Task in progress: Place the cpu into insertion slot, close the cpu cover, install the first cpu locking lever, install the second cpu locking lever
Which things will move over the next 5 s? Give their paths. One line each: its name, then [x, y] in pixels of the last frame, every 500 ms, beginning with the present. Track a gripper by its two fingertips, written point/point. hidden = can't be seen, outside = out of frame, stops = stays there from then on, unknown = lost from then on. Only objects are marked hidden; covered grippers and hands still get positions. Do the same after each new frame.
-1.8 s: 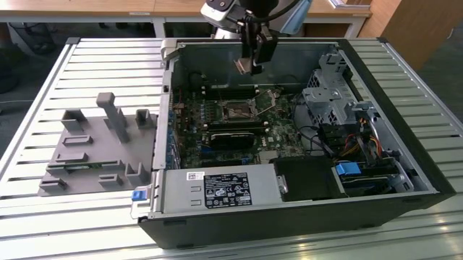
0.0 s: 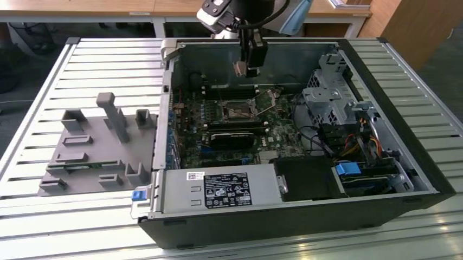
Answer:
silver CPU chip: [244, 68] [244, 69] [243, 70] [243, 71] [243, 73] [242, 75] [242, 77] [242, 79] [242, 81] stops
gripper: [251, 78]/[247, 65] [250, 79]/[246, 65] [250, 80]/[246, 66] [250, 81]/[246, 68] [250, 83]/[246, 70] [250, 85]/[246, 72] [249, 88]/[246, 74] [249, 89]/[246, 76] stops

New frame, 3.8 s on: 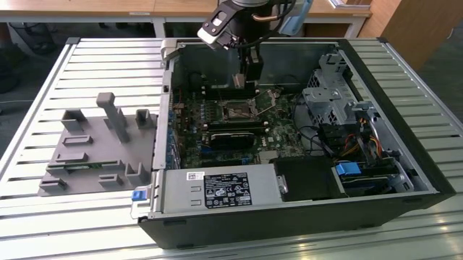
silver CPU chip: [242, 80] [242, 82] [242, 83] [242, 84] [242, 86] [241, 88] [241, 90] [241, 92] [241, 94] [240, 95] [240, 97]
gripper: [249, 90]/[246, 77] [249, 91]/[246, 78] [249, 92]/[246, 79] [249, 94]/[245, 81] [248, 96]/[245, 83] [248, 99]/[245, 85] [247, 100]/[245, 87] [247, 102]/[244, 89] [246, 104]/[244, 91] stops

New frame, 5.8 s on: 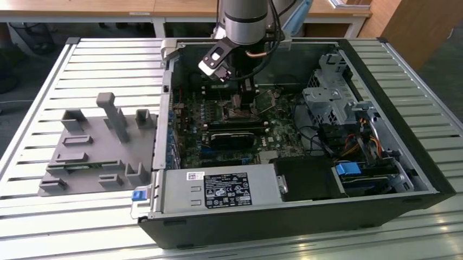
silver CPU chip: [240, 100] [240, 102] [240, 103] [239, 104] [239, 105] [239, 106] [238, 107] stops
gripper: [245, 110]/[242, 97] [245, 112]/[242, 99] [244, 113]/[242, 100] [243, 113]/[241, 101] [242, 113]/[240, 101] [241, 115]/[240, 102] [241, 115]/[239, 103] stops

